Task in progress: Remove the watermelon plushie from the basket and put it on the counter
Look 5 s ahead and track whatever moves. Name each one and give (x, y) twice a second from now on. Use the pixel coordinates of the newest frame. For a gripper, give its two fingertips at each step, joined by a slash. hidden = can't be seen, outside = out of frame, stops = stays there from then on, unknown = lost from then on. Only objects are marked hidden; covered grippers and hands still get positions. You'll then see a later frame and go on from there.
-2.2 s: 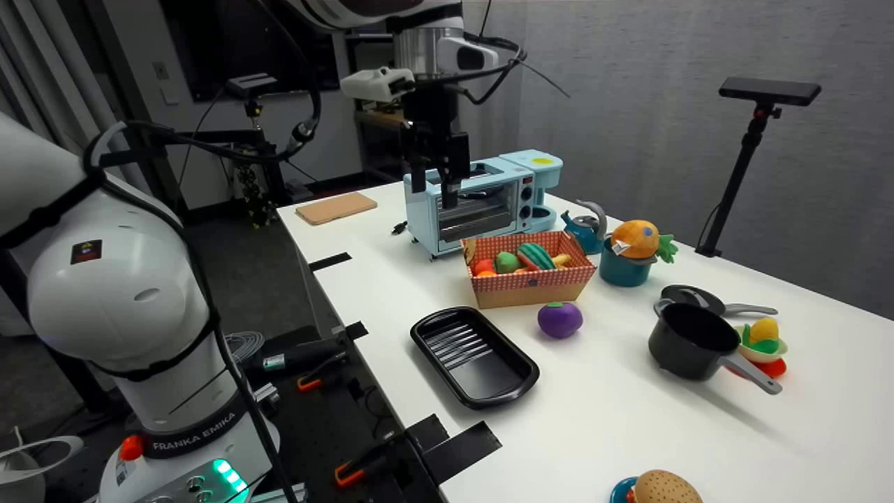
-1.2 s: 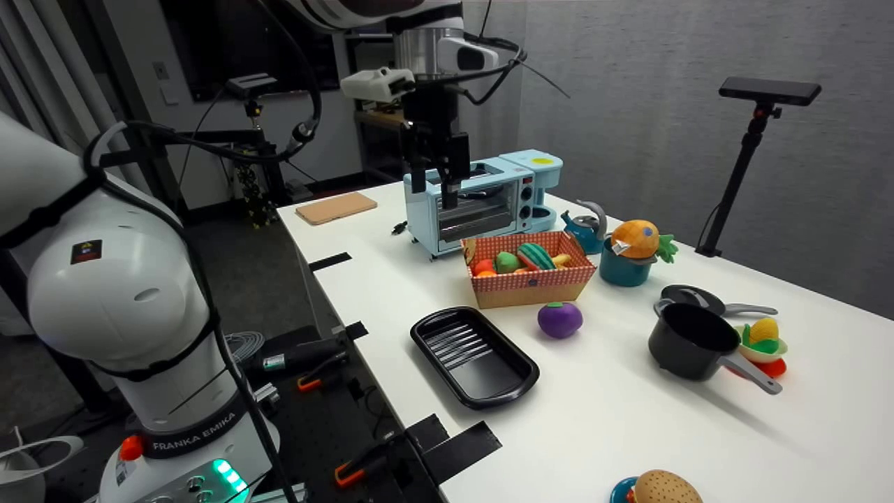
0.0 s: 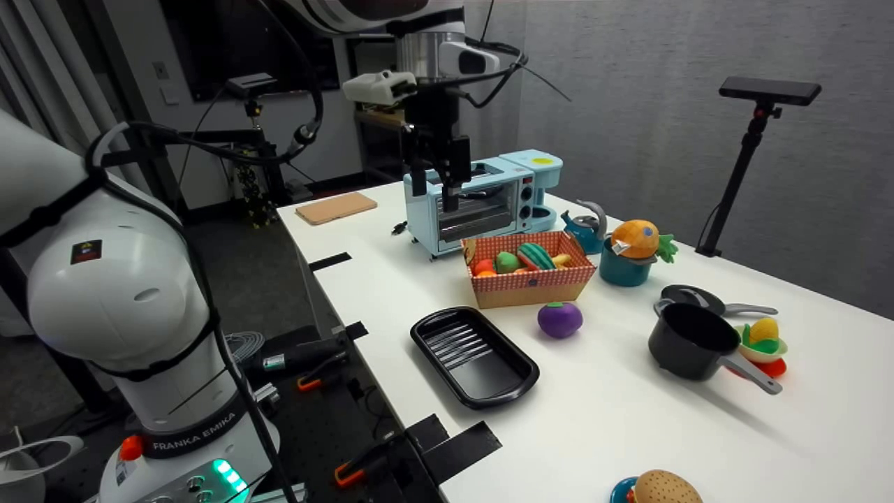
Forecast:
gripper: (452, 209)/(423, 195) (453, 211)/(423, 196) (460, 205)/(431, 191) (488, 197)/(460, 184) (511, 195)/(482, 182) (541, 205)/(511, 195) (563, 221)/(531, 213) (557, 235)/(525, 228) (554, 244)/(520, 240) (571, 243)/(529, 243) (594, 235)/(548, 242)

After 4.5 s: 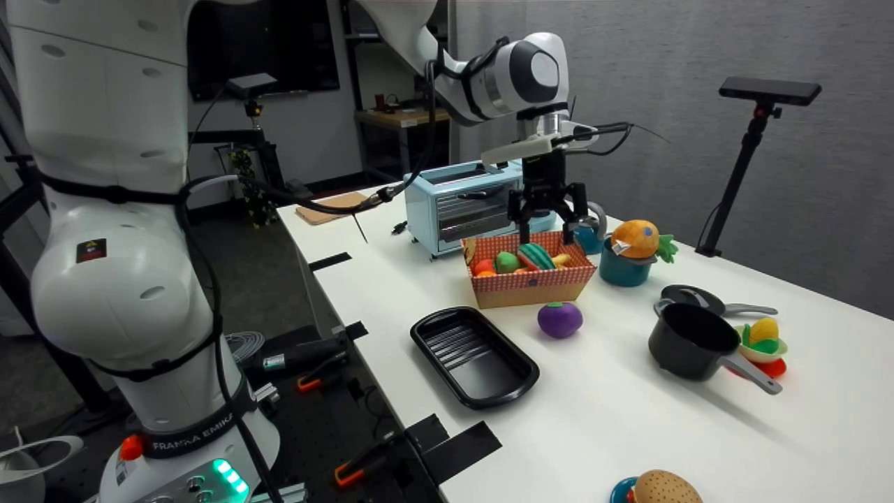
watermelon slice plushie: (535, 260) (535, 260) (535, 260) (535, 260) (535, 260) (535, 260) (538, 260) (547, 261) (554, 260) (559, 257) (580, 240)
gripper: (569, 244)/(528, 243) (594, 235)/(547, 242) (575, 243)/(532, 251) (564, 250)/(523, 257) (573, 259)/(531, 266) (564, 257)/(525, 265) (565, 256)/(527, 264) (569, 259)/(537, 266) (562, 264)/(551, 267) (563, 262)/(558, 263) (578, 240)/(574, 241)

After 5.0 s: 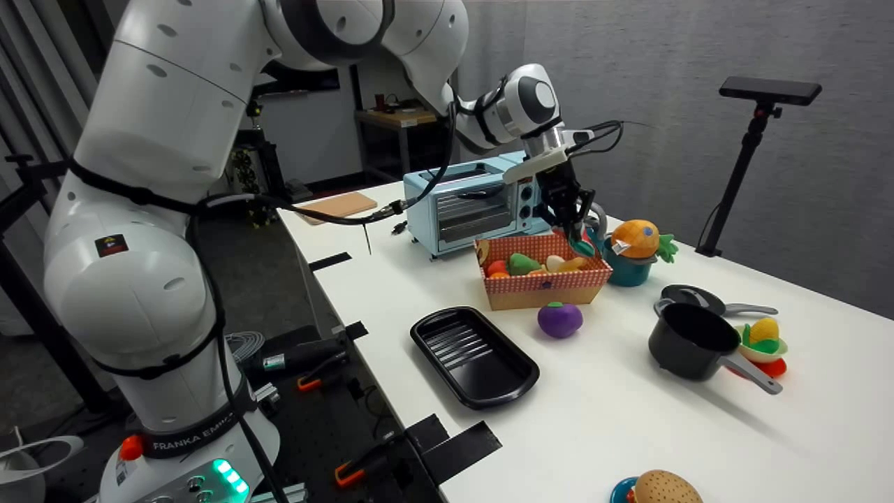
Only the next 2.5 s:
watermelon slice plushie: (580, 240) (602, 237) (616, 256) (599, 306) (601, 350) (629, 381)
gripper: (578, 240)/(574, 241) (599, 235)/(595, 236) (611, 257)/(608, 256) (613, 271)/(594, 265) stops

